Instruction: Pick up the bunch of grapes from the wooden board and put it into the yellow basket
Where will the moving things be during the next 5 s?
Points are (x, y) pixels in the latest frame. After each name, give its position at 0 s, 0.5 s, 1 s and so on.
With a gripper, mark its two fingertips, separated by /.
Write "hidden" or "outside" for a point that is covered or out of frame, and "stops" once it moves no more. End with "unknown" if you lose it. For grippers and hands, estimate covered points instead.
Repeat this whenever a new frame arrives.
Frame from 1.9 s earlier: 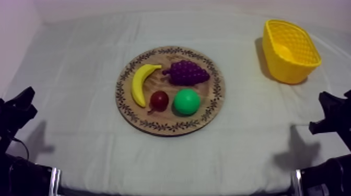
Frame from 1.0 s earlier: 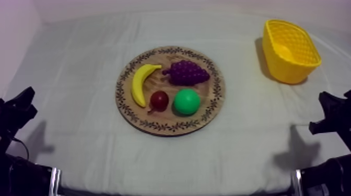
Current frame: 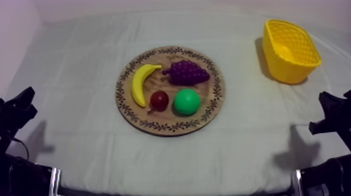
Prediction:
robot's right gripper: (325, 100)/(325, 99) (324, 100)/(325, 100) (324, 102)/(324, 102) (327, 87)/(328, 86) (324, 61)/(324, 61) (312, 31)/(312, 30) (295, 14)/(295, 13) (279, 6)/(280, 6) outside outside (196, 19)/(196, 18)

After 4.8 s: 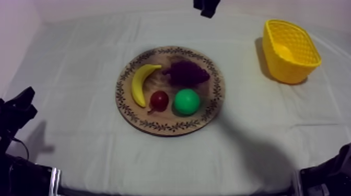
purple bunch of grapes: (187, 73) (187, 73) (187, 73) (187, 73) (187, 73) (187, 73) (187, 73) (187, 68) (195, 47) (207, 16) hidden
robot's right gripper: (204, 4)/(204, 4) (194, 33)/(196, 29) (196, 37)/(202, 19) (195, 39)/(204, 14) (195, 55)/(202, 29) (195, 70)/(201, 47) (192, 84)/(197, 61) (193, 82)/(197, 65) (193, 66)/(198, 49) (210, 32)/(220, 16) (240, 2)/outside

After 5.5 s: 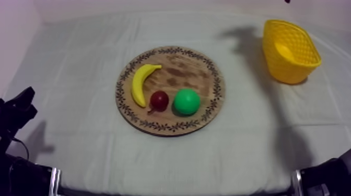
purple bunch of grapes: hidden hidden (295, 36) (292, 40) (289, 46) (285, 51) stops
robot's right gripper: outside (289, 13)/(307, 10) (287, 42)/(304, 39) (286, 46)/(308, 42) (298, 31)/(320, 27) (315, 32)/(334, 29) (322, 51)/(337, 48) (319, 77)/(332, 73) (317, 103)/(325, 100) (320, 111)/(320, 111) (327, 104)/(327, 104)

